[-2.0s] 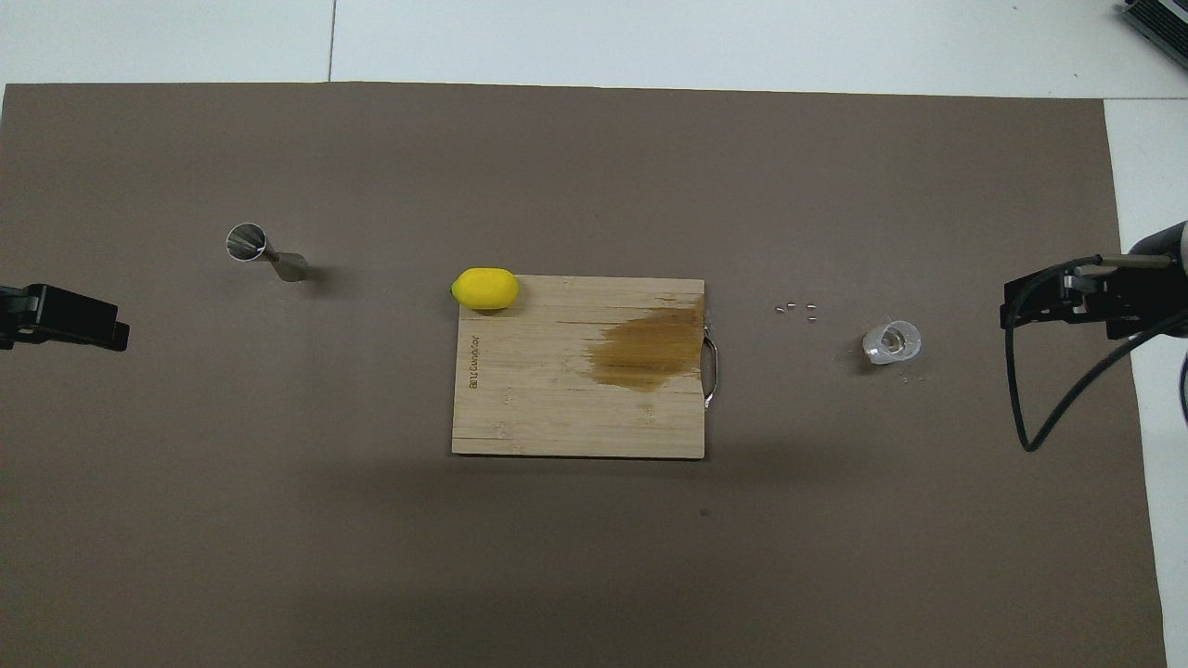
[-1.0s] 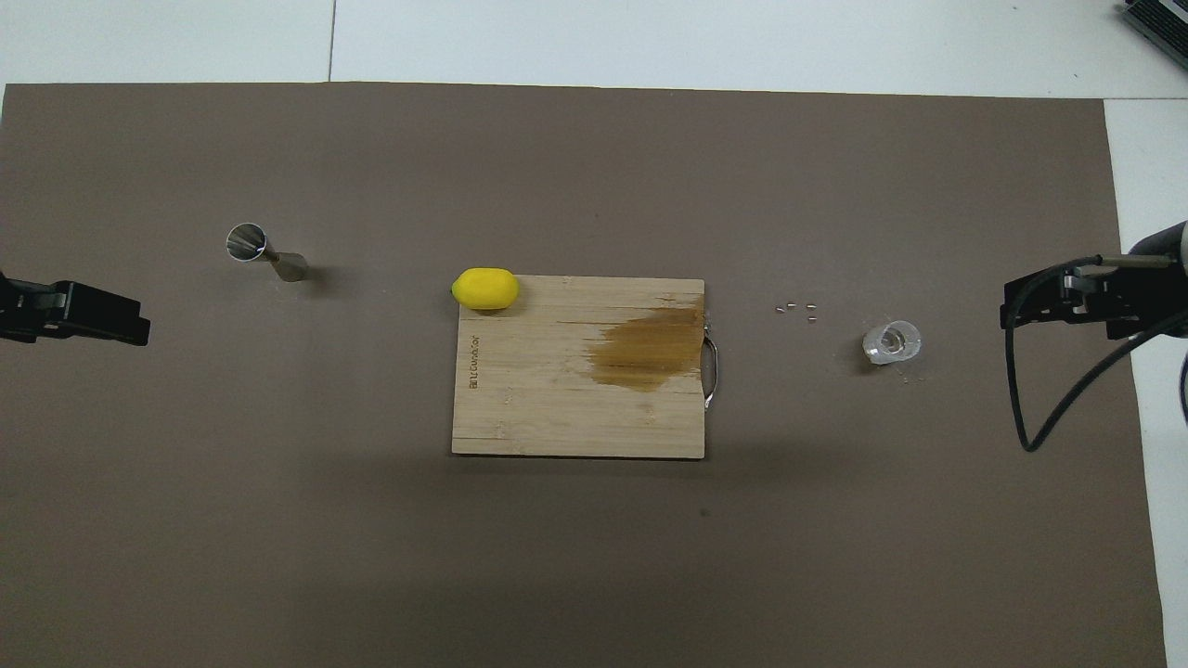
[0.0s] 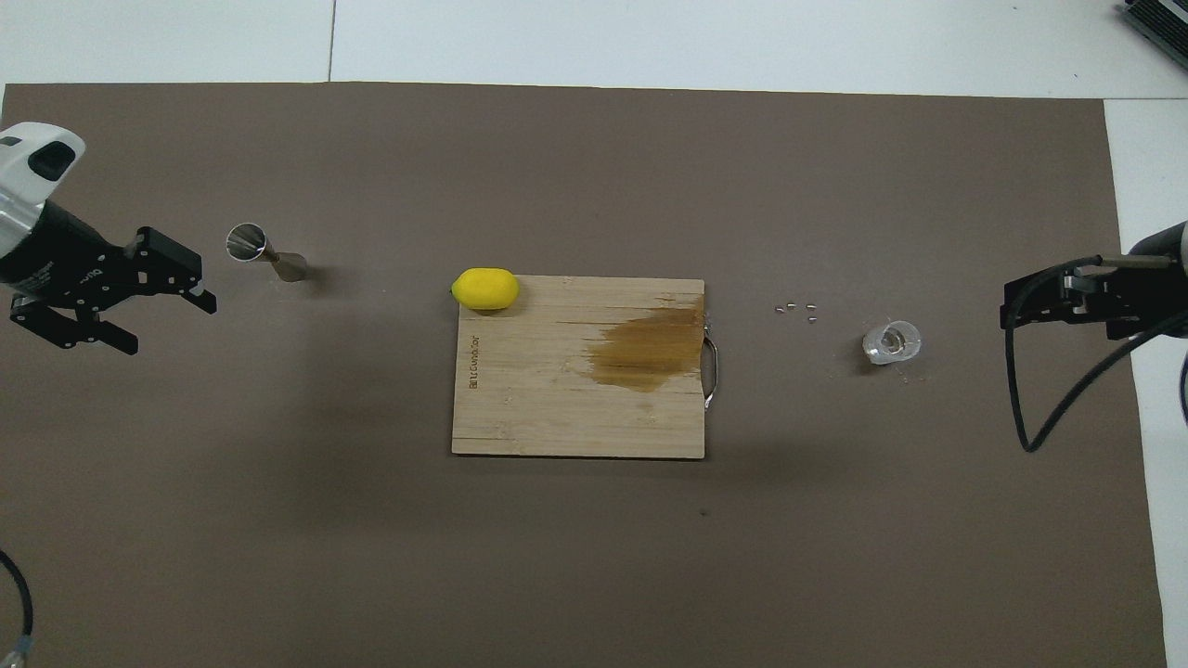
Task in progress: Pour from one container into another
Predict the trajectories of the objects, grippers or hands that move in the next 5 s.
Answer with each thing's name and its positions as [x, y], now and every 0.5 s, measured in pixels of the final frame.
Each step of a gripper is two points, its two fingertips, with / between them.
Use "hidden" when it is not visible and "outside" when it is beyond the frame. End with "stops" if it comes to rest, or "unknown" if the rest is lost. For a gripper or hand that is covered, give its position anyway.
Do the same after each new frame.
robot's left gripper: [206, 294]/[143, 346] [188, 258]/[179, 337] [154, 248]/[182, 313] [154, 226]/[197, 273] [158, 213]/[206, 253] [176, 212]/[225, 250] [210, 214]/[257, 253] [232, 227]/[276, 263] [237, 228]/[275, 259] [238, 228]/[275, 259] [249, 232]/[274, 252]

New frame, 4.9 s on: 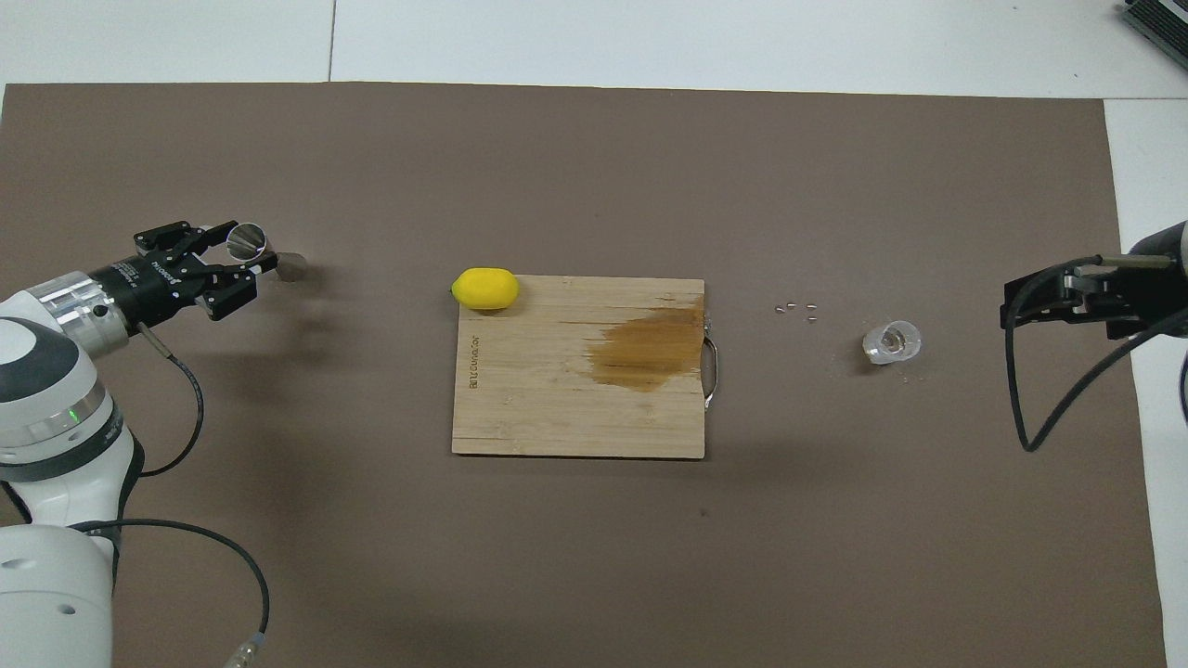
steel jigger: [265, 254] [287, 241] [369, 223] [498, 241] [579, 272] [632, 300] [648, 323] [649, 336] stops
robot's left gripper: [249, 232]/[273, 252] [257, 216]/[281, 238] [356, 199]/[376, 228] [490, 220]/[507, 254] [590, 255]/[607, 290] [643, 290]/[661, 326] [644, 303]/[663, 338] [644, 319]/[664, 352] [643, 322]/[662, 355] [642, 321]/[661, 354] [627, 308]/[663, 370]
robot's right gripper: [1104, 329]/[1004, 319] [1104, 329]/[1004, 319] [1104, 329]/[1003, 319] [1096, 342]/[998, 306] [1058, 359]/[987, 288] [1019, 371]/[980, 294] [997, 382]/[967, 310] [956, 373]/[932, 308] [919, 369]/[897, 309] [901, 384]/[879, 324] [898, 386]/[876, 327]

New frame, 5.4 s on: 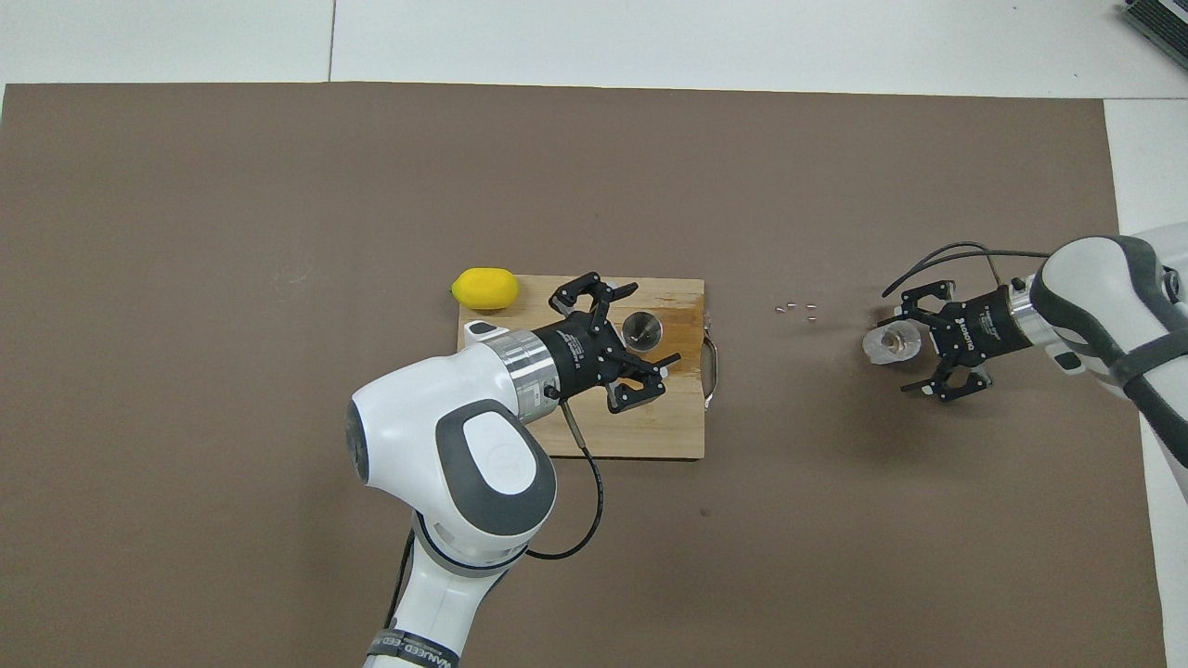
small clear glass: [891, 343] [893, 354] [888, 341] [855, 318] [799, 296] [749, 286] [706, 297] [663, 319] hidden hidden hidden
robot's left gripper: [633, 293]/[672, 357] [492, 184]/[538, 255] [250, 94]/[309, 173] [83, 69]/[144, 159] outside/[34, 178] outside outside [20, 247]/outside [87, 342]/outside [145, 329]/[45, 338] [113, 336]/[10, 342]
robot's right gripper: [897, 385]/[875, 327] [887, 375]/[873, 338] [887, 363]/[875, 331] [848, 340]/[839, 303] [785, 317]/[780, 278] [735, 310]/[733, 269] [691, 316]/[687, 275] [685, 331]/[674, 293] [691, 330]/[675, 293] stops

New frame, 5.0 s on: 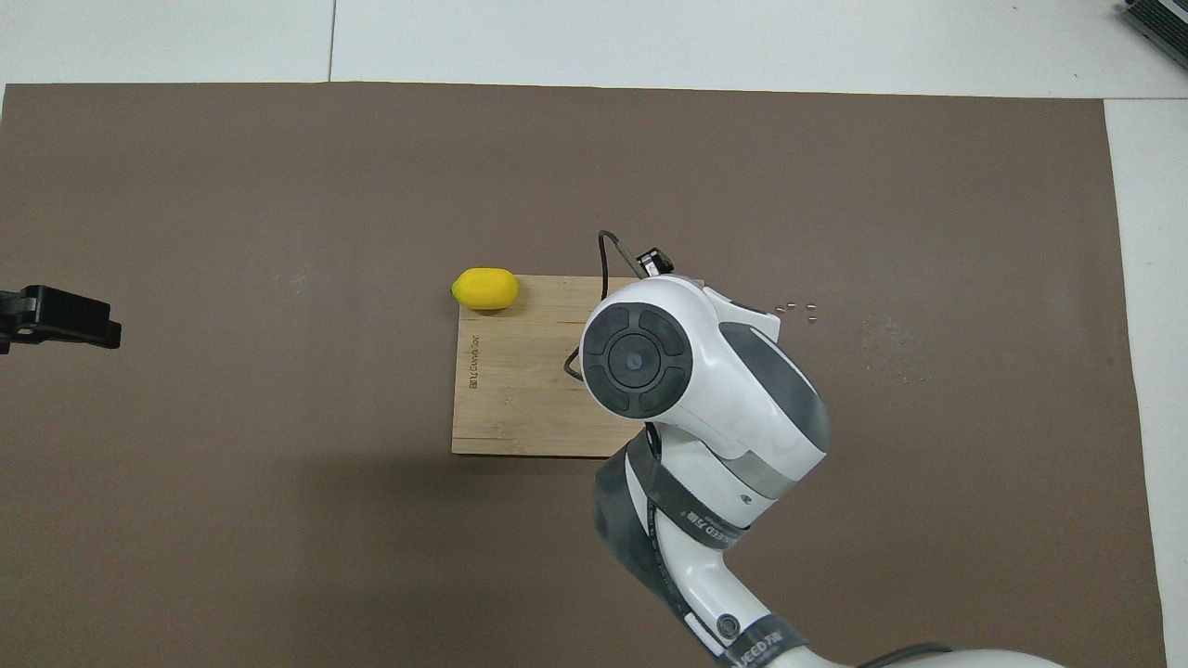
small clear glass: hidden hidden [661, 321] [664, 321] [685, 308] [781, 301] [868, 315] [913, 338] stops
robot's left gripper: [113, 336]/[10, 342] [149, 334]/[44, 332] [150, 336]/[46, 334] [124, 335]/[20, 336] stops
robot's right gripper: [694, 321]/[674, 285] [683, 328]/[666, 291] [677, 335]/[663, 297] [680, 335]/[667, 297] [701, 323]/[692, 285] [786, 319]/[785, 282] [868, 337]/[866, 302] [901, 355]/[898, 322] [910, 366]/[904, 307] [952, 375]/[938, 308] [948, 403]/[889, 365]

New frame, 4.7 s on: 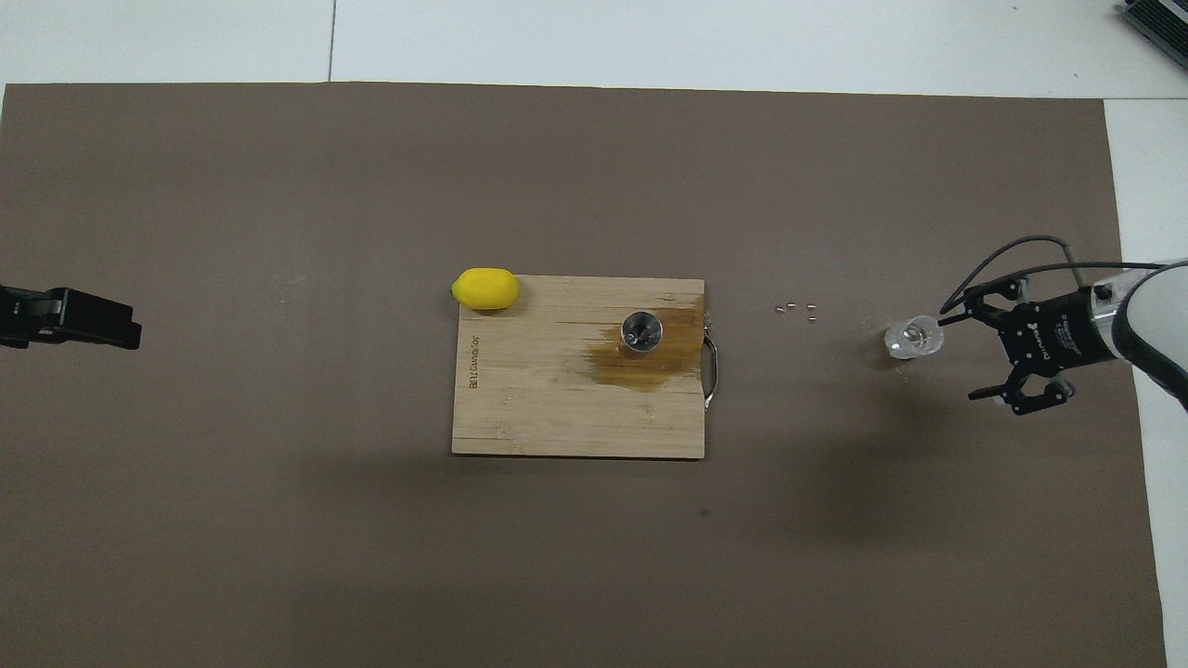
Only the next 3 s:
robot's right gripper: [963, 398]/[929, 334] [937, 387]/[869, 368] [986, 317]/[905, 306] [1062, 318]/[966, 308] [1073, 325]/[971, 322] stops

